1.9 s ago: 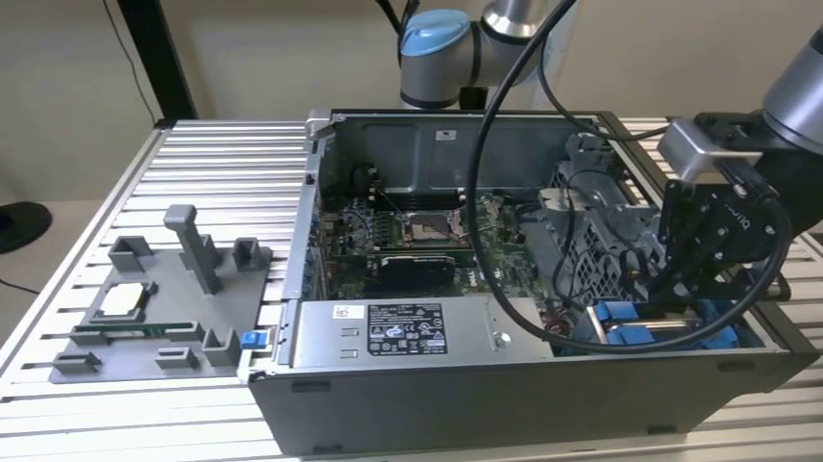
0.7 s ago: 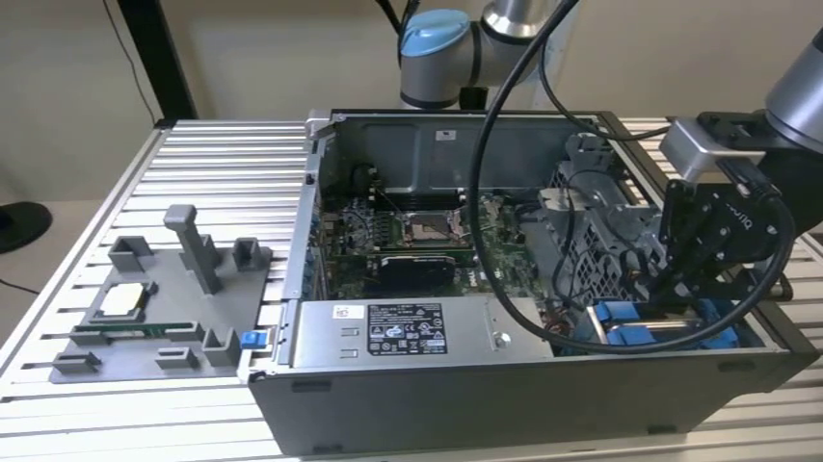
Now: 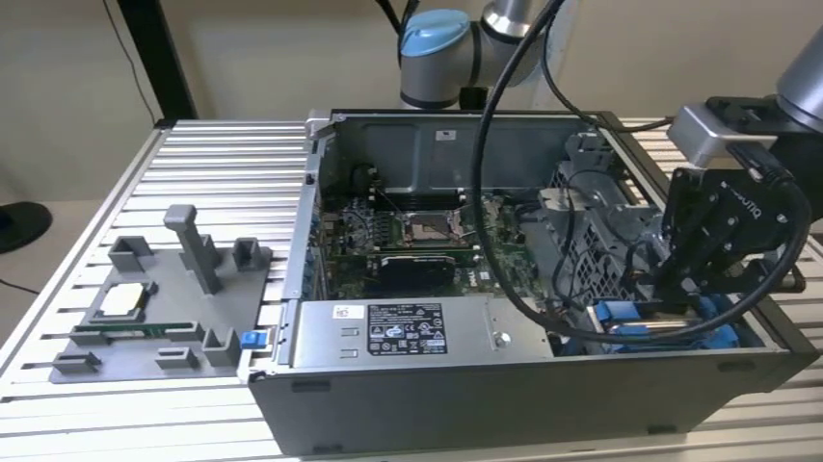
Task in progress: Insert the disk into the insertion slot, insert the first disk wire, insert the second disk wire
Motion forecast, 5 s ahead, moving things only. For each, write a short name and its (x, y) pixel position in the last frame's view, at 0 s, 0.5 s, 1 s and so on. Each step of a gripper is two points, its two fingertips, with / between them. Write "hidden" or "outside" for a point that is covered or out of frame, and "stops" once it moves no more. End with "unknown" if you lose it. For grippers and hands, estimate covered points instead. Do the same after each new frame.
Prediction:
black disk power connector with coloured wires: (657, 300) (666, 295) (673, 292) (679, 293) (684, 294) stops
gripper: (653, 243)/(702, 318) (658, 233)/(709, 308) (662, 228)/(713, 303) (679, 226)/(733, 301) (686, 225)/(739, 297) (702, 266)/(702, 266) (687, 225)/(741, 296) (685, 229)/(739, 300) (683, 234)/(738, 305) (679, 233)/(732, 303) (678, 231)/(731, 300)

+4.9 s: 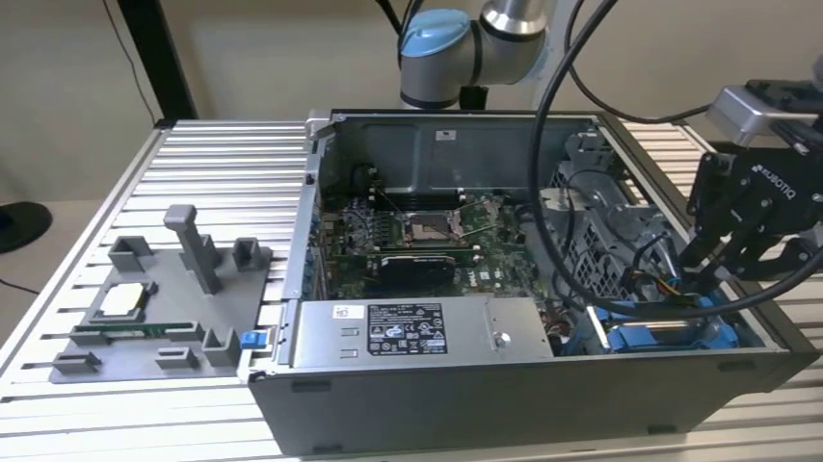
black disk power connector with coloured wires: (685, 294) (685, 293) (685, 291) (682, 290) (672, 294) (666, 300) (661, 301) (658, 303) stops
gripper: (678, 231)/(731, 301) (694, 271)/(694, 271) (695, 270)/(695, 270) (689, 271)/(689, 271) (678, 279)/(678, 279) (677, 286)/(677, 286) (673, 287)/(673, 287) stops

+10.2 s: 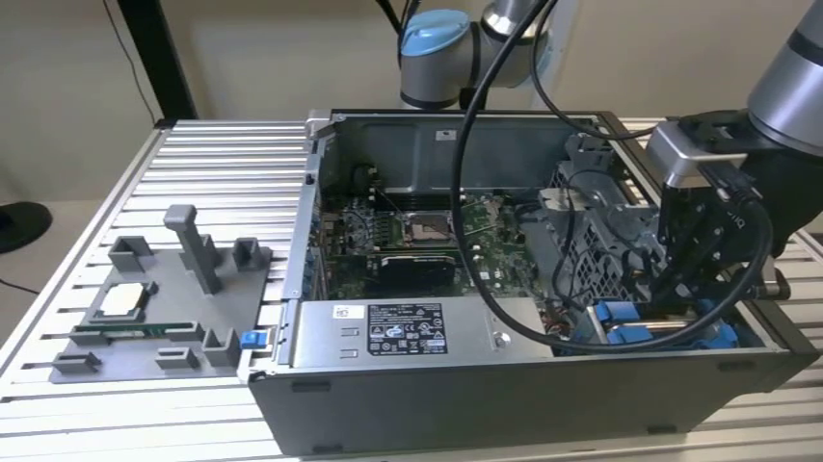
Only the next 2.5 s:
black disk power connector with coloured wires: (652, 309) (652, 310) (651, 310) (651, 311) (664, 298) (673, 290)
gripper: (665, 294)/(665, 294) (662, 299)/(662, 299) (661, 299)/(661, 299) (651, 250)/(699, 324) (662, 233)/(714, 308) (673, 216)/(730, 291)

